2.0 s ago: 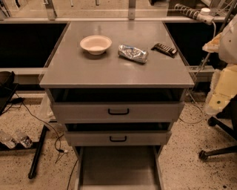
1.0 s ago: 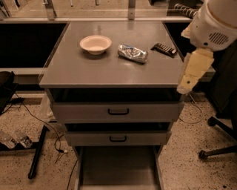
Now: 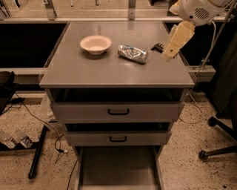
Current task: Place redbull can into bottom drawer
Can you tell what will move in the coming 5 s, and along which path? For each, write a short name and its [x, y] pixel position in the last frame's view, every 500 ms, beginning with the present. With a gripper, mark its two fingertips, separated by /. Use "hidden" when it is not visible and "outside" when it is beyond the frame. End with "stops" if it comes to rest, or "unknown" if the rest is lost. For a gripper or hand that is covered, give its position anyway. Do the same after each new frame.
robot gripper with yellow fingers: [166, 58]/[170, 10] [157, 58]/[166, 11] [147, 59]/[160, 17] [140, 63]/[154, 29] [135, 68]/[149, 37] [131, 65]/[146, 36] [131, 66]/[146, 37] [130, 64]/[142, 41] [130, 60]/[136, 46] [131, 58]/[135, 48] [132, 57]/[135, 49]

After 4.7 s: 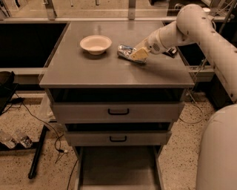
silver and blue Red Bull can: [132, 54] [133, 55] [134, 55] [140, 58] [147, 60] [154, 66] [159, 79] [162, 91] [159, 115] [158, 140] [161, 154]
robot gripper with yellow fingers: [131, 57]/[134, 49] [132, 57]/[135, 49] [133, 57]/[136, 49] [139, 58]/[142, 50] [145, 60]/[148, 52] [151, 64]/[155, 56] [156, 75]/[159, 67] [158, 85]/[162, 77] [156, 110]/[160, 101] [156, 135]/[159, 126] [159, 147]/[162, 140]

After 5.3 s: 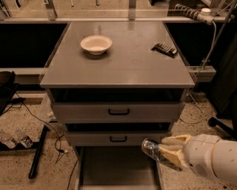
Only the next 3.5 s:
silver and blue Red Bull can: [162, 155] [145, 171] [125, 189] hidden hidden [146, 171] stops
robot gripper with yellow fingers: [159, 147]/[162, 140] [143, 165]/[146, 159] [126, 189]/[129, 183] [126, 185]/[129, 180] [125, 181]/[128, 178] [124, 179]/[127, 176] [124, 179]/[127, 175] [120, 183]/[130, 172]

